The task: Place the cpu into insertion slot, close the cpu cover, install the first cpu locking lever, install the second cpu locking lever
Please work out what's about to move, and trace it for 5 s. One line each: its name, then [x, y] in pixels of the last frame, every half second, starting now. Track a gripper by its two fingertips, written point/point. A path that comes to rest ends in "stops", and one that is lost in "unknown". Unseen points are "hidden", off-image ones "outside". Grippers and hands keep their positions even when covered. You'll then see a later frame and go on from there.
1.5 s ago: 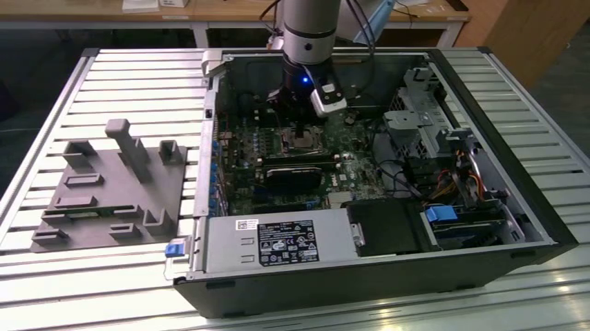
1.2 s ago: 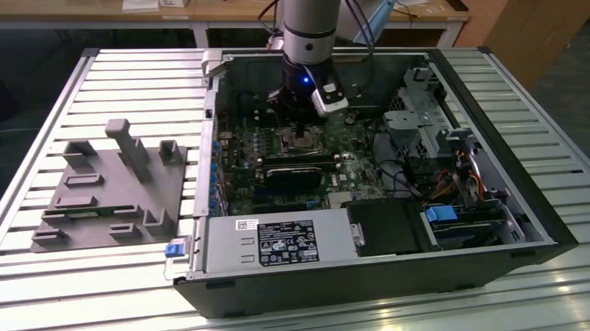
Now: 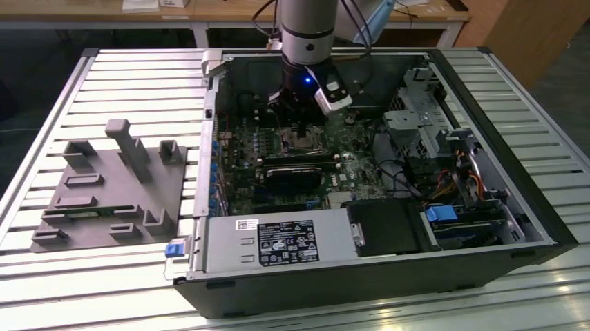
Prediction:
gripper: [303, 134]/[303, 134] [303, 134]/[303, 134] [303, 132]/[303, 132] [303, 133]/[303, 133] [303, 134]/[302, 134] [301, 135]/[301, 135] [298, 135]/[298, 135] [294, 136]/[294, 136] [292, 137]/[292, 137] stops

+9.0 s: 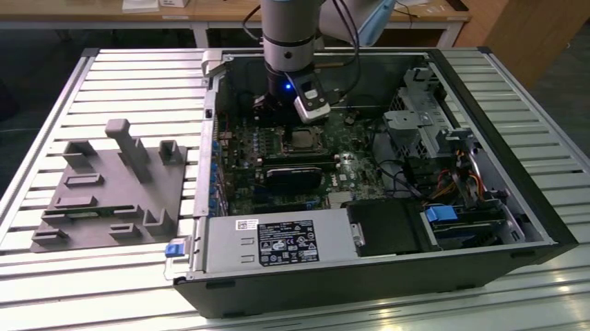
gripper: [291, 137]/[291, 137] [296, 137]/[296, 137] [301, 137]/[301, 137] [301, 135]/[301, 135] [302, 130]/[302, 130] [302, 125]/[302, 125] [302, 124]/[302, 124] [302, 124]/[302, 124] [302, 124]/[302, 124] [299, 124]/[299, 124] [295, 124]/[295, 124]

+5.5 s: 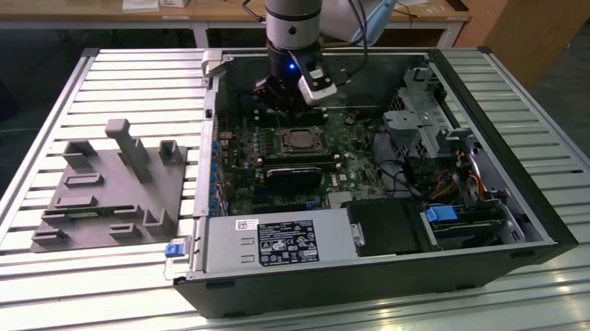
gripper: [292, 124]/[292, 124] [289, 124]/[289, 124] [286, 124]/[286, 124] [283, 125]/[283, 125] [279, 125]/[279, 125] [275, 125]/[275, 125] [272, 124]/[272, 124] [270, 121]/[270, 121] [270, 116]/[269, 116] [269, 111]/[269, 111] [269, 109]/[269, 109]

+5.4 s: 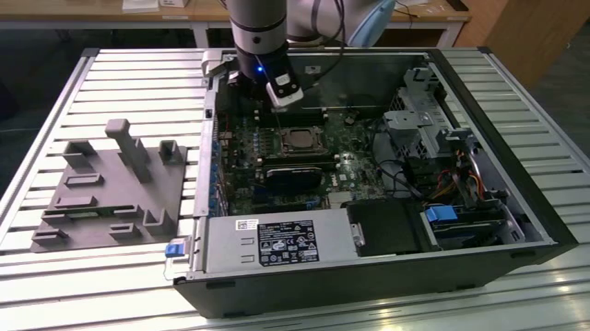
metal CPU locking lever: [277, 119] [279, 117] [284, 118] [291, 120] stops
gripper: [269, 109]/[269, 109] [273, 109]/[273, 109] [278, 109]/[278, 109] [283, 109]/[283, 109] [288, 109]/[287, 109] [291, 108]/[291, 108] [294, 108]/[294, 108] [296, 108]/[296, 108] [296, 108]/[296, 108] [298, 109]/[298, 109] [301, 111]/[301, 111]

